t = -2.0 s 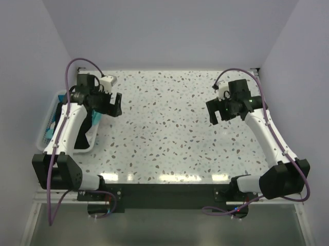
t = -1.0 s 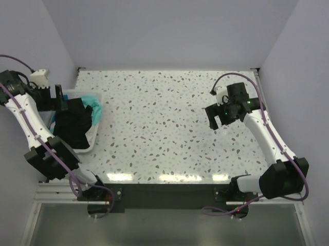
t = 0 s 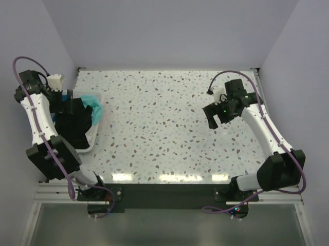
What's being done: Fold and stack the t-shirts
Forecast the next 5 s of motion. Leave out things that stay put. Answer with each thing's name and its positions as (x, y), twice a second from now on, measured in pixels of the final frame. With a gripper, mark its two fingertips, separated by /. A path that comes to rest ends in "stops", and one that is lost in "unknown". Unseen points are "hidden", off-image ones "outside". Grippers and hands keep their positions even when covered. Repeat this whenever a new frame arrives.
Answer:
black t-shirt: (72, 124) (74, 121) (93, 109) (142, 105) (162, 117) (175, 125) (175, 125) (175, 124) (177, 120) (174, 119) (174, 119)
robot's left gripper: (54, 112)/(73, 112) (64, 123)/(71, 123) (100, 73)/(100, 74) (150, 57)/(150, 57) (113, 102)/(125, 104) (147, 131)/(152, 143) (163, 150)/(162, 162) (168, 161)/(166, 170) (155, 127)/(155, 127) (137, 108)/(137, 108) (138, 107)/(138, 107)
robot's right gripper: (210, 127)/(224, 119) (210, 126)/(225, 118) (211, 125)/(225, 117) (217, 121)/(233, 113) (217, 123)/(232, 115) (220, 134)/(232, 127) (225, 139)/(231, 134) (226, 137)/(233, 131) (228, 132)/(236, 124) (224, 136)/(230, 129) (219, 140)/(222, 134)

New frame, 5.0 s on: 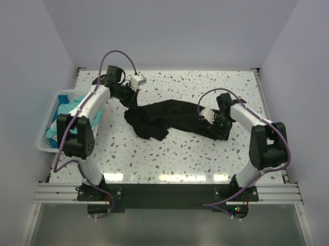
black t-shirt: (174, 119) (174, 119) (172, 96) (159, 74) (174, 90) (179, 54) (170, 60) (173, 96) (173, 106) (174, 114) (174, 113)
robot's left gripper: (138, 107)/(138, 107) (137, 107)/(137, 107) (120, 55)/(120, 55) (79, 48)/(79, 48) (89, 33)/(89, 33) outside (108, 54)/(108, 54) (121, 116)/(121, 116) (121, 138)/(121, 138) (120, 143)/(120, 143) (132, 109)/(132, 109)
robot's right gripper: (220, 140)/(222, 134) (224, 138)/(224, 138) (235, 65)/(235, 65) (261, 51)/(262, 51) (257, 32)/(257, 32) (250, 14)/(250, 14) (237, 60)/(237, 60) (223, 112)/(223, 112) (227, 135)/(227, 134) (229, 146)/(229, 146) (224, 131)/(224, 130)

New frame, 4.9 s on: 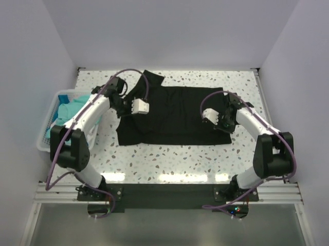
robot's left gripper: (131, 115)/(131, 115) (134, 101)/(134, 102) (134, 103)/(134, 103) (133, 104)/(133, 104) (128, 107)/(128, 107) (131, 107)/(131, 107) (123, 100)/(126, 109) (118, 123)/(124, 129) (119, 125)/(123, 129) (120, 127)/(123, 129) (121, 128)/(124, 130)
robot's right gripper: (225, 132)/(225, 132) (222, 125)/(222, 125) (223, 121)/(223, 121) (224, 129)/(225, 128) (228, 131)/(228, 131) (225, 129)/(225, 129) (226, 129)/(233, 119) (225, 133)/(231, 128) (225, 142)/(229, 138) (227, 141)/(229, 138) (229, 139)/(229, 139)

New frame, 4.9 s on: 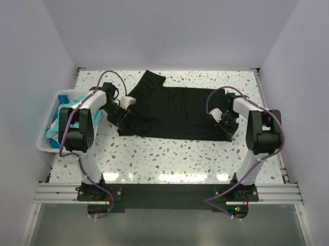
black t-shirt: (175, 112) (175, 112) (175, 112) (175, 112) (175, 112) (176, 114) (176, 116) stops
robot's left gripper: (120, 128)/(124, 130) (120, 128)/(125, 130) (120, 127)/(124, 129) (122, 128)/(126, 130) (123, 133)/(125, 134) (121, 135)/(121, 135) (119, 136)/(122, 138) (134, 132)/(136, 135) (147, 122)/(150, 125) (153, 118)/(157, 122) (135, 80)/(145, 86)
robot's right gripper: (229, 139)/(229, 139) (229, 139)/(230, 139) (230, 139)/(230, 138) (230, 139)/(230, 138) (230, 139)/(230, 139) (233, 140)/(233, 140) (231, 152)/(237, 141) (226, 138)/(229, 134) (226, 140)/(229, 137) (224, 139)/(228, 136) (213, 102)/(221, 97)

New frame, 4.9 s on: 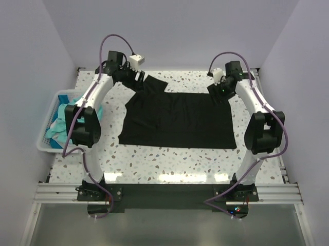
robot's left gripper: (135, 83)/(144, 89) (137, 75)/(147, 81) (138, 74)/(148, 80) (137, 77)/(147, 82) (140, 78)/(149, 84) (147, 80)/(148, 81) (146, 71)/(146, 71) (143, 62)/(149, 66) (142, 79)/(148, 83) (148, 83)/(148, 83) (147, 79)/(147, 79)
robot's right gripper: (214, 105)/(222, 100) (214, 98)/(220, 96) (219, 94)/(225, 92) (221, 95)/(226, 92) (223, 95)/(225, 93) (224, 95)/(224, 95) stops

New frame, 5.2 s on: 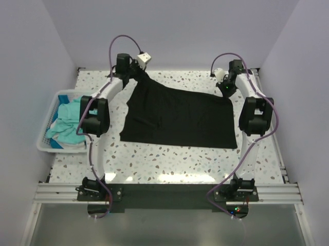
black t-shirt: (177, 117) (178, 120) (178, 123) stops
robot's left gripper: (146, 73)/(146, 73) (142, 83)/(142, 83) (138, 93)/(138, 93) (136, 106)/(136, 106) (136, 111)/(136, 111) (134, 113)/(136, 116) (134, 98)/(138, 102) (136, 104)/(139, 108) (139, 108)/(139, 108) (136, 122)/(136, 123) (139, 110)/(141, 117)
robot's right gripper: (225, 98)/(225, 97) (228, 101)/(228, 101) (228, 108)/(228, 107) (227, 108)/(227, 108) (227, 111)/(227, 111) (227, 117)/(230, 110) (227, 110)/(231, 103) (226, 116)/(230, 111) (226, 118)/(230, 113) (227, 119)/(230, 114) (225, 115)/(229, 111)

